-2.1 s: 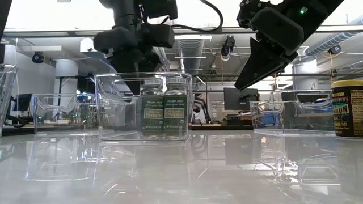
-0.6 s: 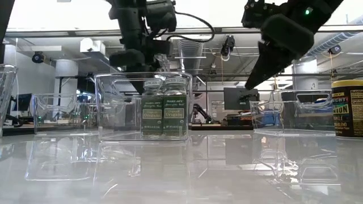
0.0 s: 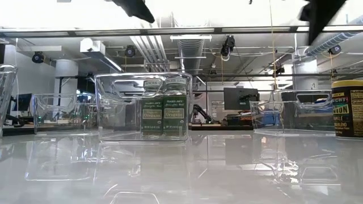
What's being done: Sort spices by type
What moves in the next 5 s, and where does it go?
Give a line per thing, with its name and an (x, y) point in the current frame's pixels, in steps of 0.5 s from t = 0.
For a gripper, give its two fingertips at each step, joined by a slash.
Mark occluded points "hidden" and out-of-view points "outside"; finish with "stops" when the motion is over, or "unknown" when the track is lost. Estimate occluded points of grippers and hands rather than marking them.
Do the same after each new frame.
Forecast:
black chili onion seasoning can with yellow lid: (350, 110) (350, 110) (350, 110) (350, 110) (350, 110) (350, 110) (348, 110) (345, 110) (342, 110) (313, 83) (290, 65)
robot's left gripper: (153, 21)/(152, 19) (156, 29)/(154, 27) (141, 26)/(137, 23) (134, 44)/(130, 43) (127, 55)/(122, 54) (125, 63)/(120, 63) (125, 63)/(120, 63) (125, 64)/(120, 64) (125, 65)/(120, 65) (127, 60)/(122, 58) (137, 21)/(133, 15)
robot's right gripper: (316, 41)/(313, 44) (326, 57)/(341, 58) (336, 68)/(360, 65) (331, 66)/outside (329, 79)/outside (331, 86)/outside (331, 90)/outside (329, 92)/(360, 90) (327, 92)/(355, 90) (294, 43)/(302, 50) (289, 50)/(286, 50)

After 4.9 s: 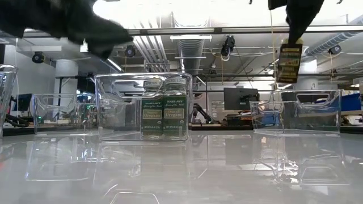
black chili onion seasoning can with yellow lid: (290, 61) (289, 79) (288, 96) (287, 107) (286, 110) stops
robot's left gripper: (132, 36)/(128, 31) outside outside (146, 1)/outside (148, 7)/(146, 3) (149, 9)/(146, 4) (149, 11)/(147, 6) (149, 11)/(147, 6) (150, 9)/(148, 5) (153, 13)/(153, 10) (154, 19)/(154, 16)
robot's right gripper: (290, 46)/(289, 47) (287, 64)/(283, 67) (285, 85)/(279, 88) (288, 93)/(281, 95) (286, 94)/(280, 97) (285, 95)/(279, 97) (289, 100)/(282, 101) (287, 97)/(279, 99) (275, 69)/(266, 70) (283, 47)/(269, 56) (341, 4)/(314, 33)

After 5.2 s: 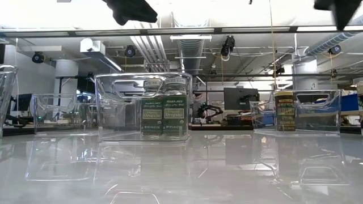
black chili onion seasoning can with yellow lid: hidden hidden hidden hidden hidden hidden hidden hidden (358, 61) (354, 76) (348, 90)
robot's left gripper: (156, 20)/(156, 16) (183, 5)/(184, 2) (191, 11)/(193, 7) (193, 8)/(195, 4) (193, 9)/(195, 4) (194, 12)/(196, 7) (197, 21)/(199, 17) (197, 19)/(199, 15) (186, 12)/(186, 8) outside outside
robot's right gripper: outside/(346, 26) outside outside outside outside outside outside outside outside (353, 59)/outside (338, 60)/outside

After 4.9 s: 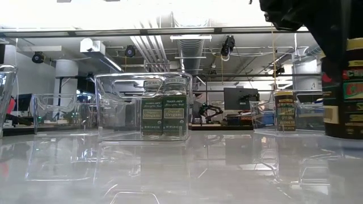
black chili onion seasoning can with yellow lid: (350, 90) (341, 92) (337, 97) (337, 100) (337, 100) (337, 100) (337, 100) (337, 100) (337, 100) (323, 86) (301, 61)
robot's right gripper: (342, 62)/outside (326, 59)/(359, 63) (321, 58)/(358, 65) (322, 14)/(312, 46) outside/(303, 41) outside/(307, 60) outside/(305, 73) (360, 58)/(305, 72) (357, 63)/(307, 75) (353, 65)/(309, 76) (342, 47)/(306, 58)

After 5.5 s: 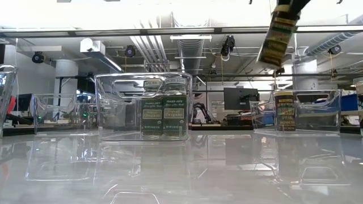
black chili onion seasoning can with yellow lid: (278, 37) (293, 52) (308, 68) (313, 82) (311, 95) (309, 106) (308, 111) stops
robot's left gripper: outside outside outside outside outside (141, 1)/outside stops
robot's right gripper: (288, 19)/(278, 22) (290, 36)/(289, 34) (308, 52)/(304, 49) (320, 75)/(311, 74) (315, 84)/(306, 85) (311, 92)/(302, 93) (311, 95)/(301, 97) (310, 97)/(300, 98) (311, 98)/(301, 99) (309, 98)/(299, 99) (310, 99)/(298, 99)

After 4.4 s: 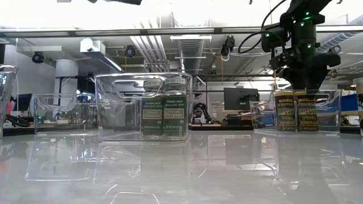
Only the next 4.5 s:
robot's left gripper: (141, 1)/outside (142, 3)/(143, 0) (142, 3)/(143, 0) (142, 3)/(143, 0) (142, 3)/(143, 1) (142, 4)/(143, 1) (142, 3)/(144, 0) (145, 4)/(147, 2) (148, 7)/(150, 4) (149, 9)/(151, 7)
robot's right gripper: (310, 98)/(299, 99) (310, 99)/(298, 99) (309, 99)/(297, 99) (308, 99)/(296, 98) (310, 98)/(298, 98) (311, 92)/(300, 92) (296, 68)/(289, 69) (328, 45)/(310, 59) outside/(352, 62) outside

